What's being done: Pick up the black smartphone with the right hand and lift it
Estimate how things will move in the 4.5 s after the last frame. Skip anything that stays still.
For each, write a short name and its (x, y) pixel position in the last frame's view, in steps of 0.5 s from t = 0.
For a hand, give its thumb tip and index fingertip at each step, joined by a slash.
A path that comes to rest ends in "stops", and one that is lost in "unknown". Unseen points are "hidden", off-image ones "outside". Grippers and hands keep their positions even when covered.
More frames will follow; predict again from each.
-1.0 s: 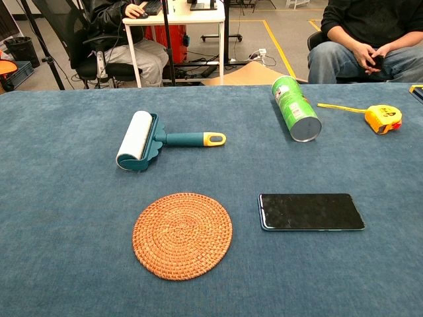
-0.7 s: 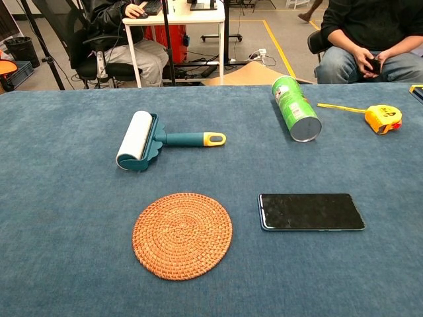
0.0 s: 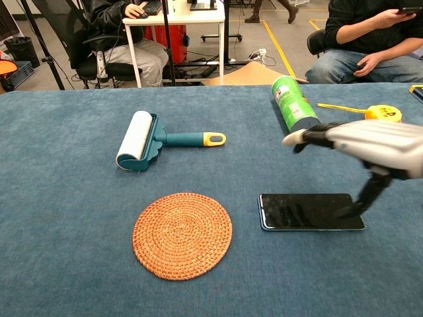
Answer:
black smartphone with blue back: (311, 212) (311, 212) (311, 212) (311, 212) (310, 212) (298, 197) (288, 153) (291, 124) (297, 139) (313, 161)
robot hand: (336, 215)/(284, 142) (289, 227)/(247, 176) (309, 233)/(267, 184) (308, 236)/(269, 190) (306, 235)/(270, 193) (294, 218)/(263, 176) (281, 163)/(267, 119) (290, 119)/(301, 86) (299, 129)/(313, 116) (323, 147)/(329, 137)
middle human hand: (401, 11)/(408, 15) (401, 2)/(409, 7) (400, 6)/(410, 10) (400, 9)/(409, 14) (400, 11)/(408, 17) stops

